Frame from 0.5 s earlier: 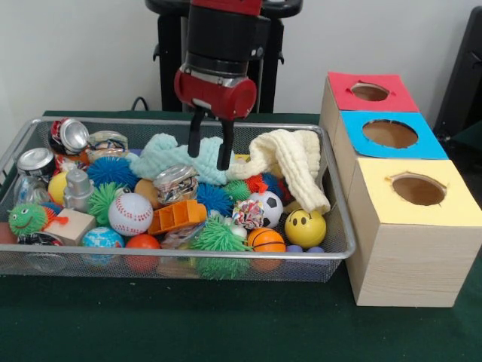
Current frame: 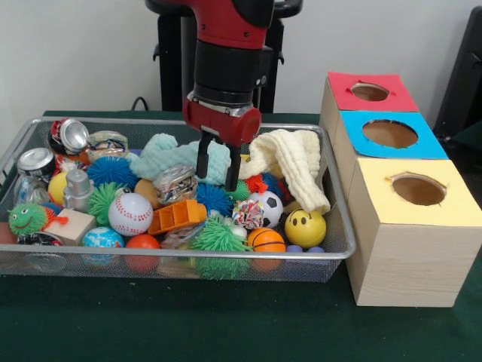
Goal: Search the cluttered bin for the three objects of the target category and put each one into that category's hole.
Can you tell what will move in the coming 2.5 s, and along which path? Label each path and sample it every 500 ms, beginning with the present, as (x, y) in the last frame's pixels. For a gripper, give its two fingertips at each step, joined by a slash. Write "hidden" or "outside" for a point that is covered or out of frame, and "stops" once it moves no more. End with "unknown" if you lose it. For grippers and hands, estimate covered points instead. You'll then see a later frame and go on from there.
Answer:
gripper: (221, 188)/(200, 178) (227, 186)/(205, 175) (215, 186)/(194, 175) (206, 190)/(186, 179) (203, 187)/(184, 176) (211, 166)/(193, 155)

